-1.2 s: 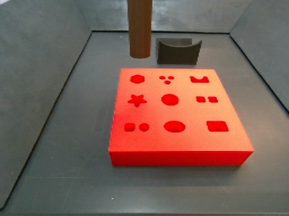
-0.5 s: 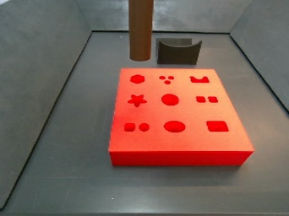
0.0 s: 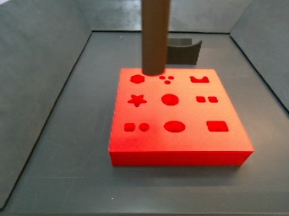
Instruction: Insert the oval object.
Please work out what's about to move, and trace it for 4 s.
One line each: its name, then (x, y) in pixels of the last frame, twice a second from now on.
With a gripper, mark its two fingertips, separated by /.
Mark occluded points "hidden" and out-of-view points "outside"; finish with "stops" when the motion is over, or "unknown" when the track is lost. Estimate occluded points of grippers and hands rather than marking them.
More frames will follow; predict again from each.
brown oval peg: (155, 31) (172, 38) (190, 45) (198, 53) (194, 65) (190, 77) (187, 85) (181, 95) (178, 109)
robot gripper: outside outside outside (189, 18)/(228, 19) (185, 35)/(221, 37) (181, 52)/(215, 55) (178, 62)/(210, 65) (173, 74)/(203, 77) (170, 91)/(198, 94)

